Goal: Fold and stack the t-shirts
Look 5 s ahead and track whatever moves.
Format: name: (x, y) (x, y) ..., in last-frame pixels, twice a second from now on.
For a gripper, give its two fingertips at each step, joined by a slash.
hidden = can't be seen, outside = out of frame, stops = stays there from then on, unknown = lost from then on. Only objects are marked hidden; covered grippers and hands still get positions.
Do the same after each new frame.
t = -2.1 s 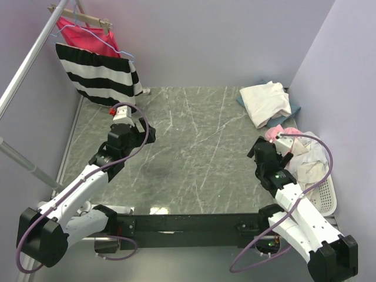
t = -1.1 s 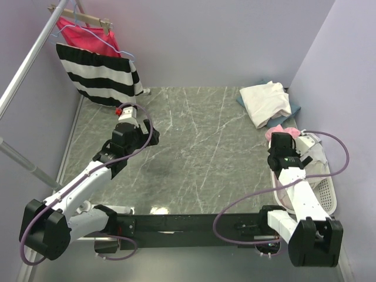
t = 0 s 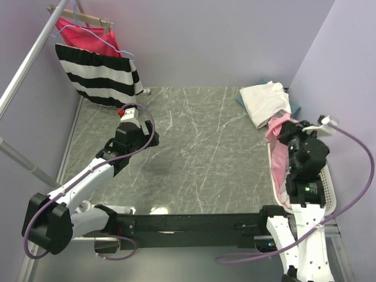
pink t-shirt: (282, 155) (241, 141) (191, 135) (194, 146) (203, 153) (203, 153) (203, 153) (204, 153) (204, 153) (180, 94) (187, 138)
robot's left gripper: (139, 138)/(158, 135) (138, 135)/(157, 131) (127, 132)/(145, 125) (118, 134)/(137, 125) (129, 137)/(148, 130) (152, 133)/(169, 130) (172, 126)/(187, 124) (179, 135)/(192, 135) (186, 141)/(186, 141) (138, 102)/(138, 102) (148, 157)/(148, 157)
robot's right gripper: (285, 119)/(285, 119) (261, 81)/(261, 81) (192, 81)/(192, 81) (220, 104)/(220, 104) (233, 152)/(251, 159) (225, 166)/(240, 177) (230, 164)/(237, 170) (238, 156)/(238, 156) (242, 134)/(242, 134) (228, 76)/(228, 76) (219, 130)/(219, 130)

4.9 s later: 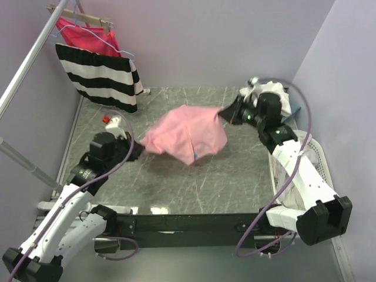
pink t-shirt: (187, 133) (183, 158) (180, 163) (179, 163) (179, 162) (184, 148) (183, 117) (179, 133) (184, 171) (183, 192) (181, 195)
robot's left gripper: (144, 146)/(144, 146) (152, 162)/(169, 161) (177, 116)/(194, 117) (172, 114)/(188, 117) (185, 118)/(186, 119) (175, 110)/(175, 110) (129, 77)/(129, 77) (92, 94)/(93, 94) (95, 106)/(95, 106) (131, 137)/(131, 137) (127, 142)/(127, 142)
robot's right gripper: (219, 112)/(219, 112) (231, 149)/(232, 150) (227, 158)/(228, 158) (225, 157)/(225, 158) (224, 157)/(224, 157) (233, 138)/(233, 138) (241, 102)/(241, 102) (254, 110)/(255, 110) (256, 117)/(257, 116) (220, 140)/(220, 140) (197, 163)/(200, 163)

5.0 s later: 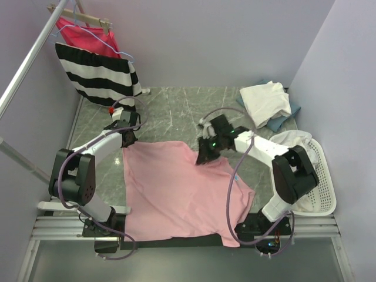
pink t-shirt: (181, 194) (180, 196) (180, 196) (180, 196) (180, 196) (181, 192) (183, 176) (178, 168) (177, 166) (181, 165) (181, 165)
robot's left gripper: (127, 142)/(127, 142) (131, 140)/(131, 140) (132, 140)/(132, 140) (133, 140)/(133, 140) (133, 140)/(133, 140) (132, 140)/(132, 140) (122, 131)/(122, 131) (113, 125)/(113, 125) (117, 121)/(117, 121) (120, 124)/(120, 124) (112, 130)/(128, 124)
robot's right gripper: (197, 164)/(199, 163) (200, 157)/(212, 155) (195, 159)/(206, 158) (191, 167)/(201, 165) (194, 169)/(196, 168) (200, 152)/(200, 152) (209, 118)/(209, 118) (214, 117)/(226, 117) (202, 126)/(210, 127) (211, 123)/(220, 126) (210, 113)/(220, 115)

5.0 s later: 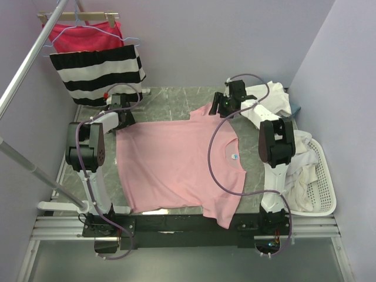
pink t-shirt: (181, 165) (181, 165) (181, 165) (181, 165) (181, 165) (189, 153) (189, 152) (189, 153) (189, 161) stops
robot's left gripper: (112, 130)/(128, 124) (111, 126)/(127, 119) (110, 125)/(126, 119) (119, 123)/(125, 120) (124, 122)/(124, 122) (125, 116)/(125, 116) (129, 114)/(129, 114) (129, 117)/(129, 117) (127, 138)/(127, 138) (123, 146)/(128, 143) (118, 137)/(134, 129)
robot's right gripper: (210, 114)/(220, 116) (208, 98)/(218, 101) (206, 102)/(216, 105) (207, 108)/(214, 111) (211, 111)/(211, 111) (223, 98)/(223, 98) (225, 100)/(225, 100) (231, 105)/(231, 105) (234, 137)/(234, 137) (233, 138)/(242, 141) (222, 127)/(232, 130)

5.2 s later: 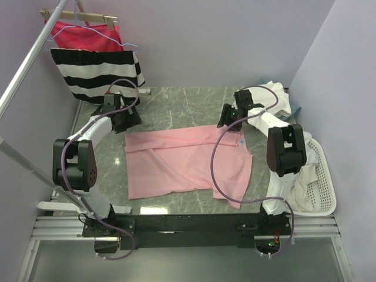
robot's left gripper: (127, 129)/(142, 122) (137, 132)/(151, 126) (138, 133)/(152, 127) (138, 134)/(152, 129) (139, 136)/(153, 130) (141, 136)/(154, 131) stops
robot's right gripper: (217, 127)/(227, 130) (203, 130)/(212, 132) (210, 136)/(212, 136) (213, 140)/(213, 140) (211, 153)/(211, 153) (204, 139)/(213, 139) (209, 140)/(216, 140) (212, 140)/(212, 140) (215, 148)/(215, 148) (209, 154)/(217, 155) (225, 138)/(233, 140)

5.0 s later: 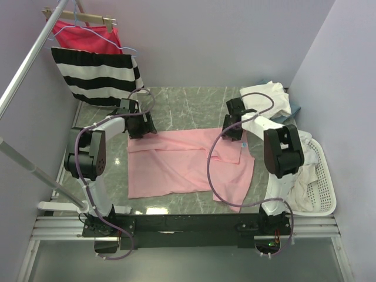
pink t-shirt: (192, 164) (187, 151) stops
robot's left gripper: (143, 137)/(156, 132) (139, 123)/(153, 118) (129, 118)/(146, 113) (128, 161)/(145, 153) (125, 173)/(140, 161) (120, 185)/(133, 171) (126, 177)/(126, 176) (126, 176)/(126, 175) (124, 170)/(125, 170) (122, 170)/(122, 170) (128, 158)/(128, 158)
robot's right gripper: (224, 138)/(232, 140) (214, 124)/(222, 126) (222, 114)/(233, 116) (227, 156)/(238, 159) (225, 168)/(235, 173) (227, 173)/(238, 179) (226, 180)/(236, 186) (225, 186)/(227, 187) (237, 184)/(237, 184) (243, 185)/(243, 185) (240, 166)/(240, 166)

